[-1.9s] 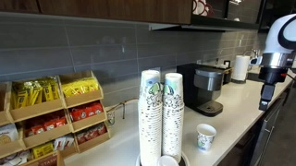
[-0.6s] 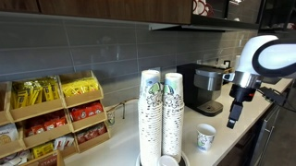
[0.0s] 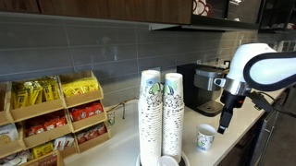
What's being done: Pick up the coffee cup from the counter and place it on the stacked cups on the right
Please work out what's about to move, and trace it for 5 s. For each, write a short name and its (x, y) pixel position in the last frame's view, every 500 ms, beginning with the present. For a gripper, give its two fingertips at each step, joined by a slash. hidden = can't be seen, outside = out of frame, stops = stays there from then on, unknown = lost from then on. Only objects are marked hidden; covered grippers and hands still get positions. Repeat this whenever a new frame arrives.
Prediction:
patterned paper coffee cup: (205, 137) (205, 137) (205, 137) (205, 137) (206, 135) (209, 133) stops
gripper: (222, 123)/(220, 133) (218, 129)/(218, 140) (208, 131)/(207, 141) (205, 127)/(203, 137) (208, 123)/(205, 133) (211, 121)/(207, 131) (213, 121)/(208, 130) (216, 122)/(210, 131) (215, 114)/(210, 124) (213, 110)/(211, 120) (210, 115)/(213, 127)

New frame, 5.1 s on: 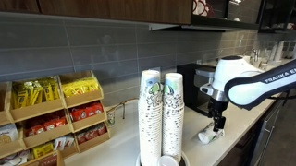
patterned paper coffee cup: (211, 133) (211, 133) (211, 133) (211, 133) (211, 133) (211, 134) (212, 134) (212, 128) (212, 118) (211, 109) (205, 86)
gripper: (210, 118)/(215, 130) (207, 125)/(219, 137) (204, 129)/(218, 141) (200, 130)/(215, 142) (200, 131)/(215, 142) (199, 132)/(214, 143) (201, 134)/(211, 141) (200, 126)/(209, 133) (202, 109)/(210, 118) (202, 105)/(209, 113) (195, 77)/(199, 85)

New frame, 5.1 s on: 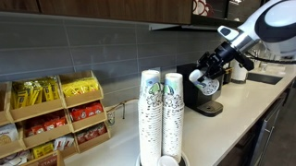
patterned paper coffee cup: (204, 82) (200, 61) (192, 47) (186, 39) (185, 42) (183, 46) (178, 53) (175, 58) (174, 61) (173, 69) (174, 80)
gripper: (195, 73)/(199, 81) (193, 48)/(197, 55) (187, 30)/(192, 31) (183, 25)/(190, 24) (184, 26)/(191, 24) (180, 33)/(187, 33) (176, 39)/(181, 41) (173, 43)/(178, 47) (171, 47)/(176, 51) (171, 49)/(176, 53) (173, 46)/(180, 50)

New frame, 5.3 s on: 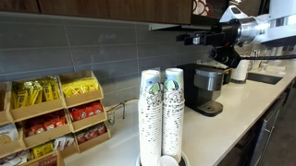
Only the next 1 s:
gripper: (176, 40)/(183, 44) (188, 30)/(197, 32) (197, 34)/(209, 38)

